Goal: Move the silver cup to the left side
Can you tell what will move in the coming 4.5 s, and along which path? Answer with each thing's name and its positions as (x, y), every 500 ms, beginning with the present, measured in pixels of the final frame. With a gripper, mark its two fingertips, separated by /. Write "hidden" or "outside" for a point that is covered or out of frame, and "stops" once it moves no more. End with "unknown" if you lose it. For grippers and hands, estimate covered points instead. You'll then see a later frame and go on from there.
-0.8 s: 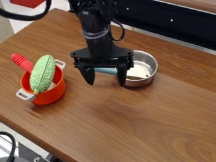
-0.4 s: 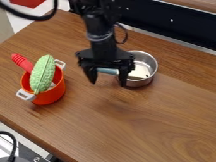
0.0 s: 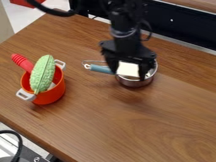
silver pan with wire handle: (135, 68) (135, 68) (135, 68) (134, 68) (128, 65) (121, 62) (101, 52) (79, 43) (72, 46) (72, 50)
toy cleaver with teal handle: (121, 70) (121, 70) (121, 70) (120, 68) (115, 64) (109, 60) (88, 50) (65, 41) (59, 43) (59, 48)
black robot gripper: (114, 73)/(142, 80) (144, 69)/(167, 82) (144, 75)/(165, 88) (146, 77)/(164, 88) (141, 75)/(151, 82) (135, 73)/(139, 76) (114, 62)/(118, 64) (92, 51)/(95, 53) (84, 54)/(88, 56) (82, 56)/(89, 60)

